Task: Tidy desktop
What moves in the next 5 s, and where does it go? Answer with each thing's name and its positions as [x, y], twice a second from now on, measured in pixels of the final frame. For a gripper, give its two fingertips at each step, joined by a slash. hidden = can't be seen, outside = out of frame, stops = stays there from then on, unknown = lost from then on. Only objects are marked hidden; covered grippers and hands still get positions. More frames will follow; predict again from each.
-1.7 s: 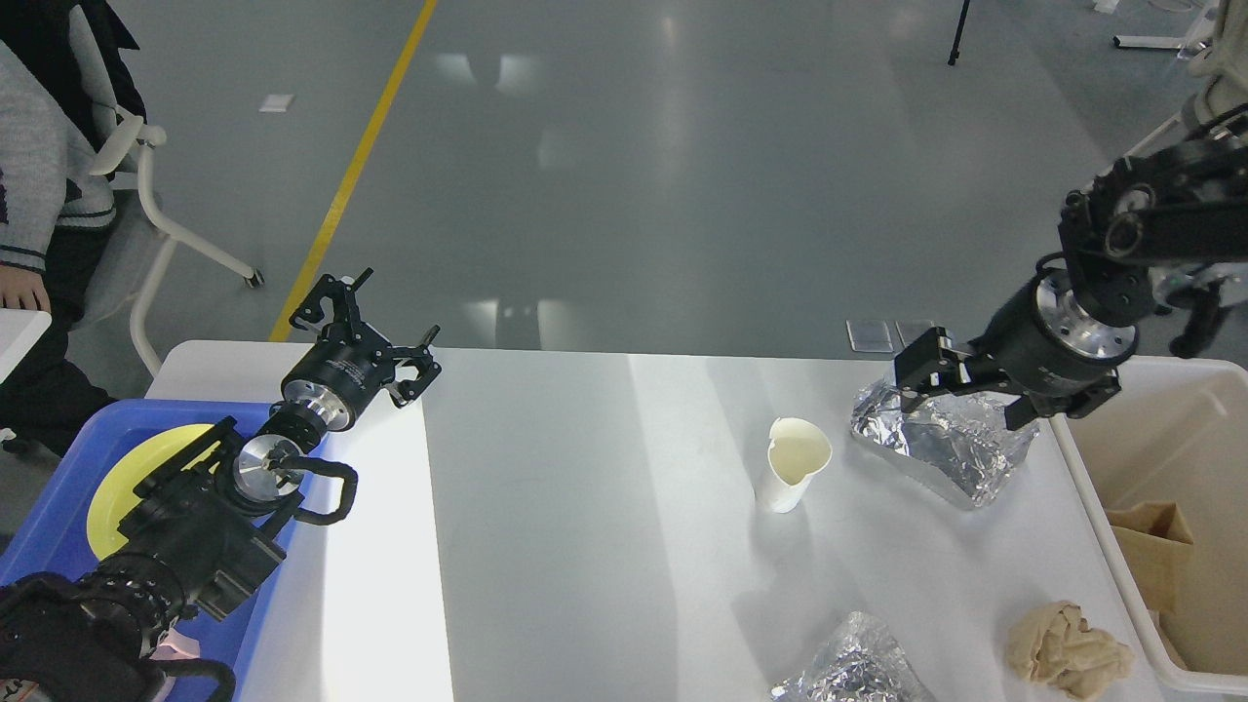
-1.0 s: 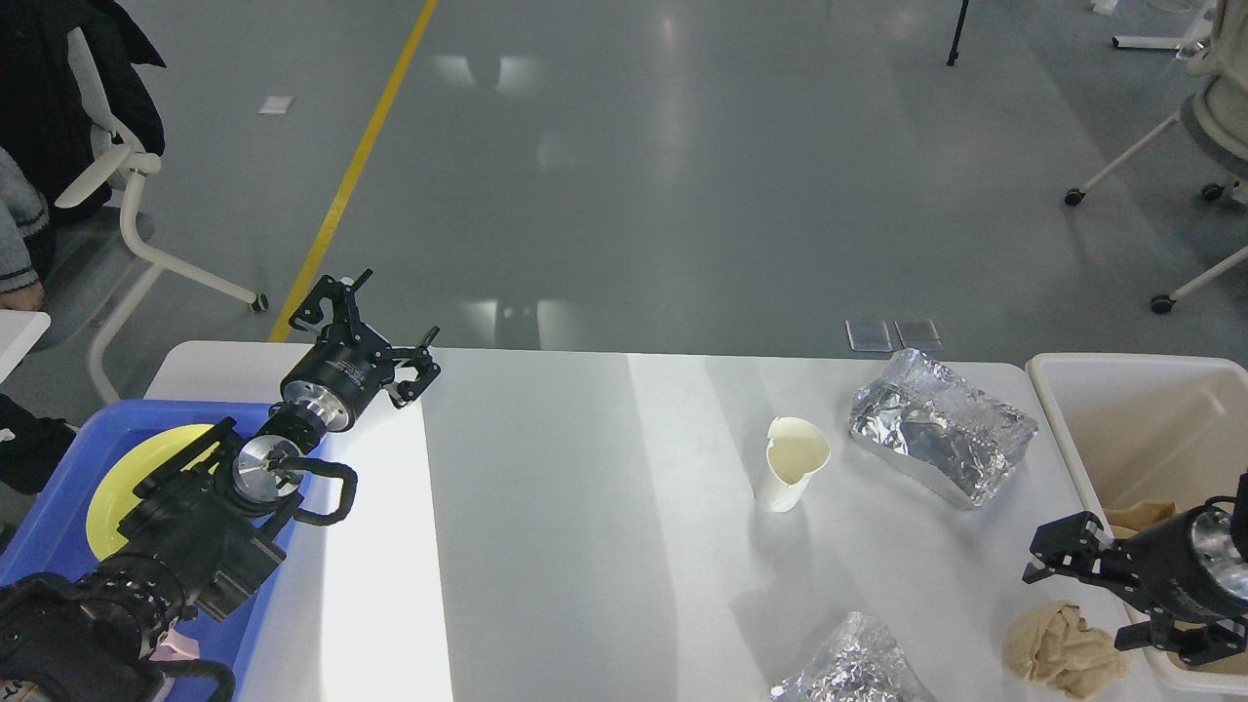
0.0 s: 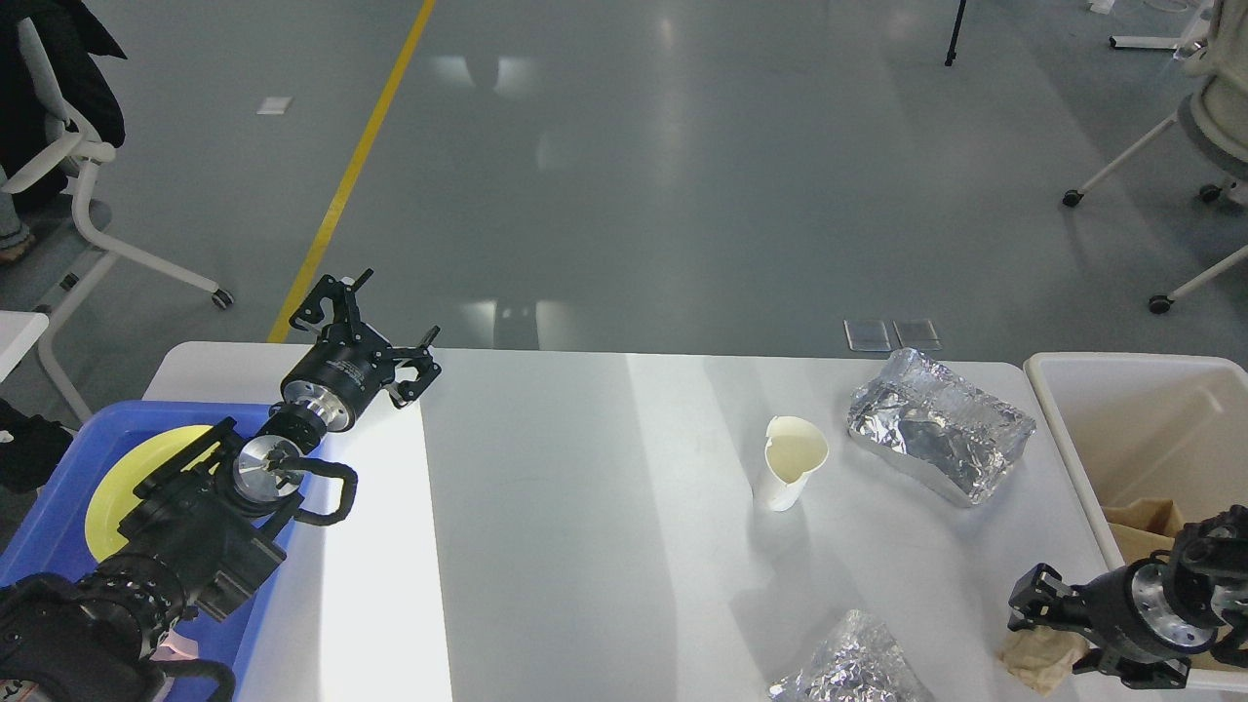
crumpled brown paper: [1045, 653] [1045, 607] [960, 389] [857, 351] [1115, 351] [1186, 417] hidden hidden hidden hidden hidden
robot's right gripper: [1036, 647]/[1036, 647] [1036, 631]/[1036, 631] [961, 382]/[961, 382] [847, 346]/[847, 346] [1108, 342]/[1108, 342] [1198, 419]/[1198, 419] [1205, 446]/outside [1170, 404]/[1246, 460] [961, 253]/[1044, 286] [820, 362]/[914, 361] [962, 389]/[1044, 415]

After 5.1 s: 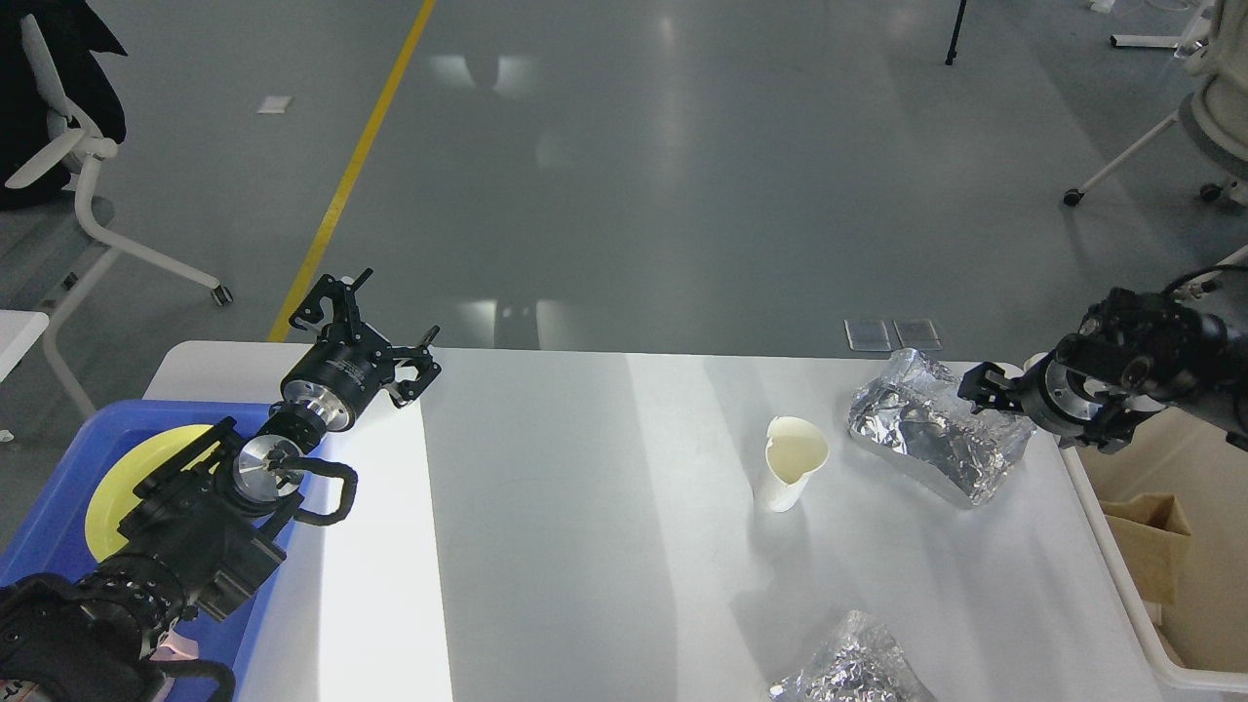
aluminium foil tray: [942, 427] [942, 427] [942, 428] [940, 404] [906, 253] [835, 300] [1094, 262] [1197, 380] [1184, 499] hidden hidden
robot's right gripper: [975, 404]/[1056, 432] [992, 454]/[1055, 490] [1010, 486]/[1010, 486] [1007, 483]/[1007, 483] [1002, 266]/[1002, 266] [899, 307]/[899, 307] [1172, 294]/[1172, 294] outside outside [1232, 343]/outside [954, 248]/[1039, 284]

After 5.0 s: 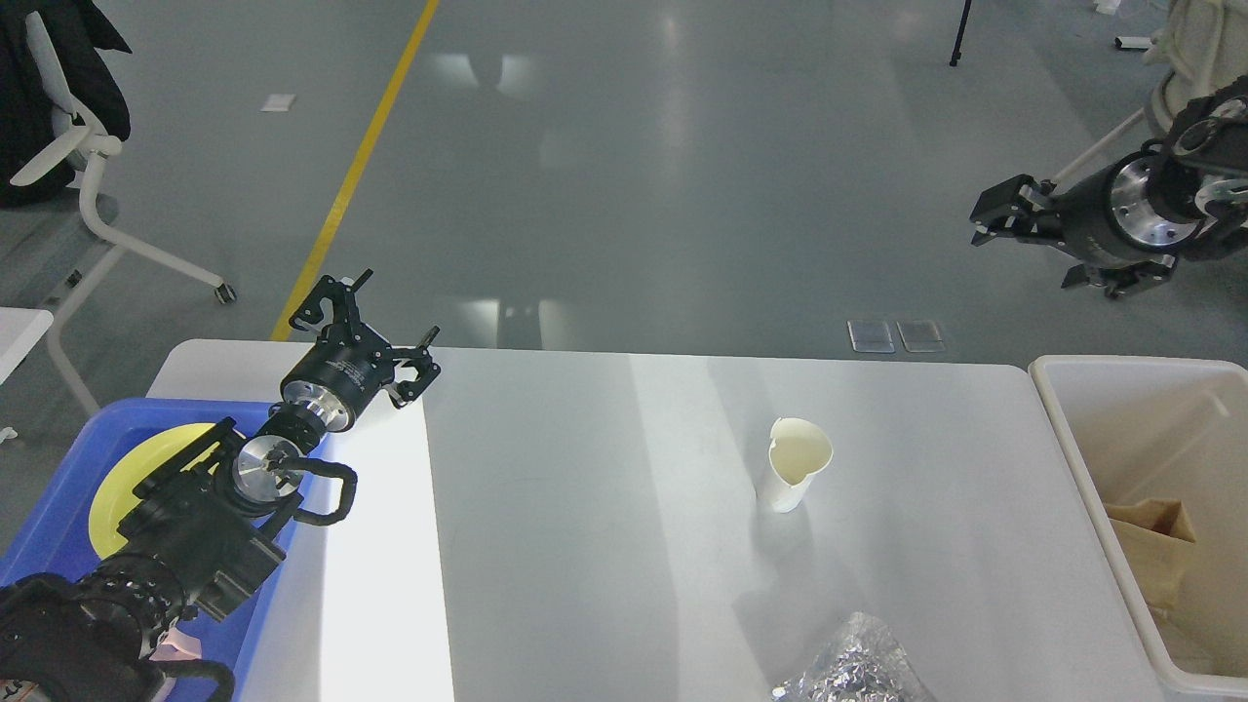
white paper cup: [790, 464] [790, 464] [790, 464] [790, 464] [788, 464] [799, 468] [810, 470] [880, 400] [1013, 415] [1154, 440] [1217, 489]
robot's right gripper: [971, 242]/[1056, 280] [875, 382]/[971, 397] [894, 410]/[968, 454] [813, 436]/[879, 480] [812, 467]/[859, 500] [832, 478]/[832, 478] [841, 472]/[841, 472] [908, 378]/[908, 378] [993, 401]/[993, 401] [1241, 420]/[1241, 420] [1229, 468]/outside

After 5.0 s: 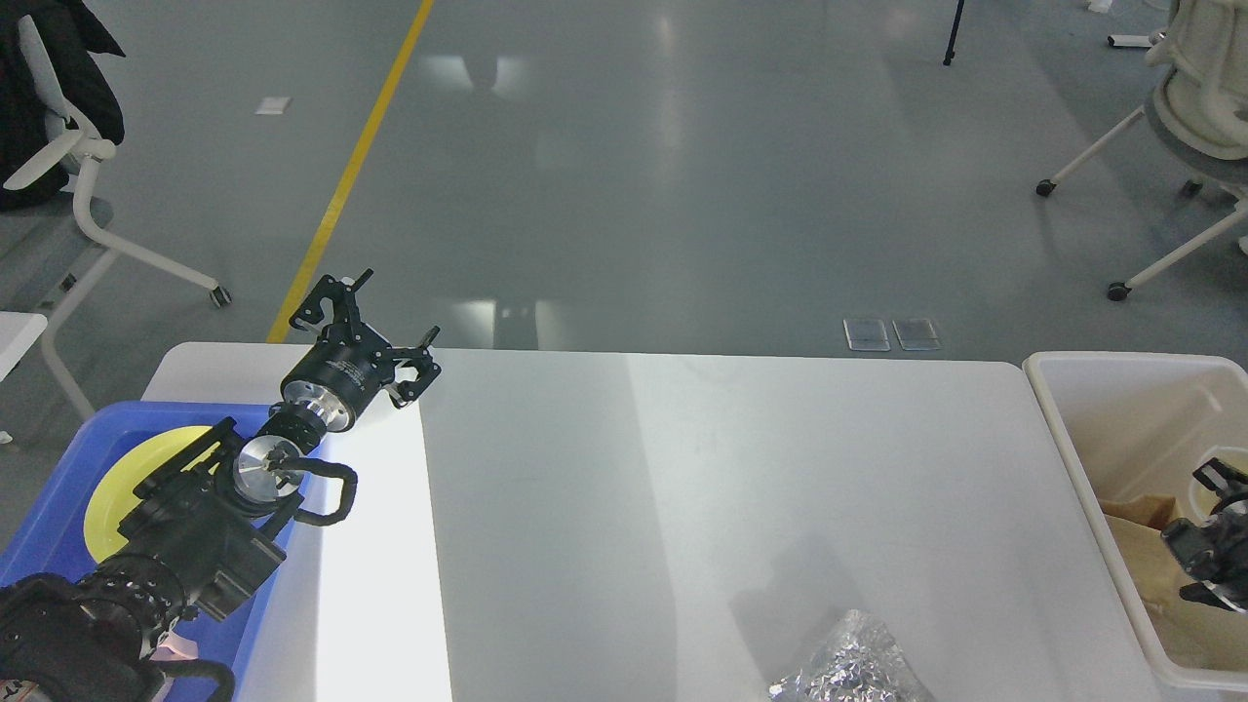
white paper cup: [1217, 491] [1152, 581] stops
silver bubble wrap pouch: [860, 688] [860, 688] [860, 688] [860, 688] [860, 688] [860, 688] [860, 688] [860, 688] [863, 683] [895, 504] [824, 380]
robot's right gripper: [1230, 469]/outside [1226, 438]/outside [993, 235]/[1063, 284] [872, 422]/[966, 446] [972, 588]/[1059, 654] outside outside outside outside [966, 622]/[966, 622] [916, 416]/[916, 416]

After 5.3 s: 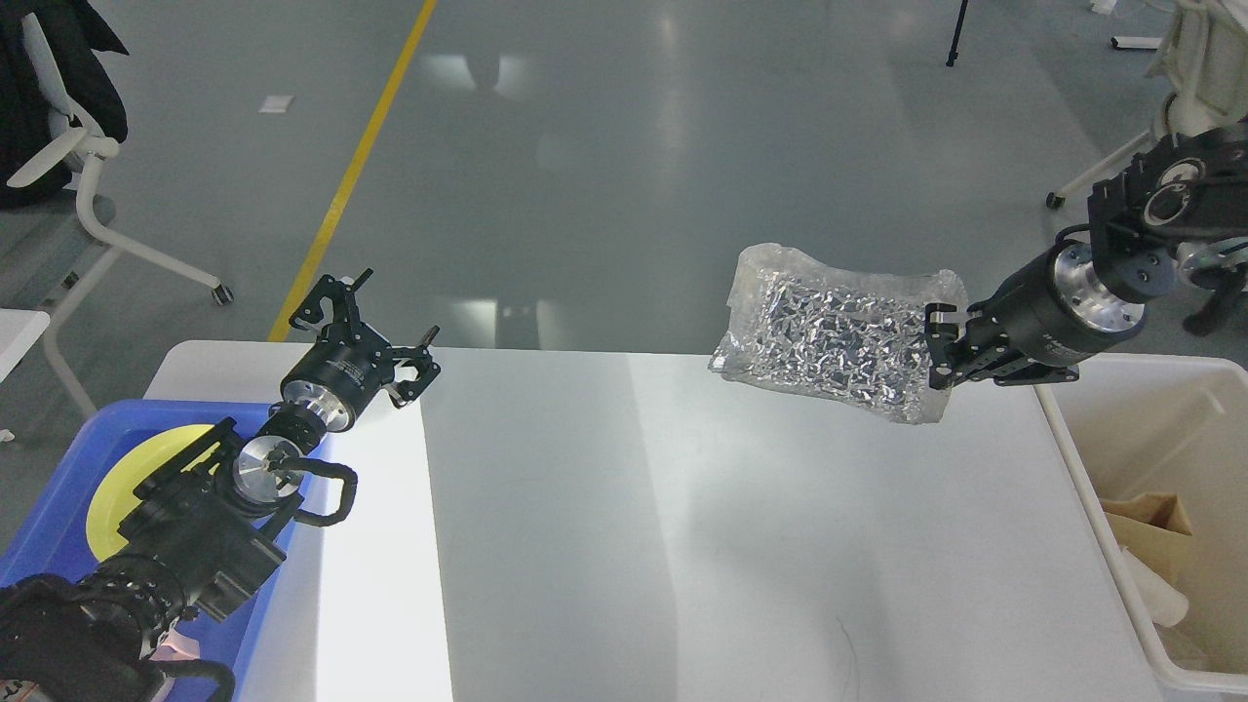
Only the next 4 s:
silver bubble wrap pouch: [839, 335] [1140, 316] [1153, 397] [1133, 479] [1111, 511] stops
robot's right gripper: [924, 388]/[924, 388] [1194, 377]/[1194, 377] outside [1232, 462]/outside [1136, 300]/[1210, 350] [883, 164]/[937, 220] [873, 134]/[835, 210] [836, 215]/[784, 276] [930, 258]/[869, 306]

